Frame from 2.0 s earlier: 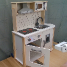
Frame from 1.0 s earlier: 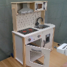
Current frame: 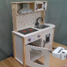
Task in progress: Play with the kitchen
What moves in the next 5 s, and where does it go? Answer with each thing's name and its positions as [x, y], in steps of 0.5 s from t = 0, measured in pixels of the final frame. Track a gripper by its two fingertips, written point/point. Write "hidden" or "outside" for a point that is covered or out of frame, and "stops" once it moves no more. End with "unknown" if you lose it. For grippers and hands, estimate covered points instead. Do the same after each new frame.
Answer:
gripper: [49, 50]/[52, 48] [47, 51]/[49, 49] [44, 53]/[46, 51] [42, 54]/[45, 52] [42, 54]/[45, 54] [43, 54]/[45, 55] [44, 55]/[46, 56] [45, 55]/[47, 57] [46, 53]/[48, 57] [46, 51]/[47, 55] [46, 50]/[47, 55]

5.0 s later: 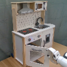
white toy oven door with window: [38, 57] [38, 57] [37, 56] [37, 54] [36, 53] [36, 53] [35, 52] [35, 52] [35, 52] [35, 52] [34, 52]
gripper: [46, 50]/[47, 55] [47, 49]/[47, 54] [47, 47]/[47, 52] [47, 44]/[46, 49] [45, 42]/[45, 47] [43, 41]/[43, 46] [41, 40]/[41, 46] [43, 39]/[42, 44] [44, 42]/[44, 47] [43, 42]/[43, 47] [41, 41]/[41, 46]

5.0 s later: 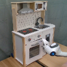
gripper: [41, 41]/[41, 46] [40, 39]/[40, 44] [41, 38]/[41, 43] [43, 38]/[43, 43] [45, 38]/[45, 43] [46, 37]/[46, 42] [45, 36]/[45, 41] [43, 37]/[44, 41] [40, 37]/[42, 40] [38, 38]/[40, 40] [36, 39]/[39, 40]

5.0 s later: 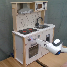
gripper: [36, 39]/[39, 40] [35, 40]/[39, 40] [34, 40]/[38, 39] [33, 41]/[37, 39] [30, 41]/[34, 39] [28, 40]/[32, 39] [28, 40]/[31, 39] [30, 40]/[30, 40] stops

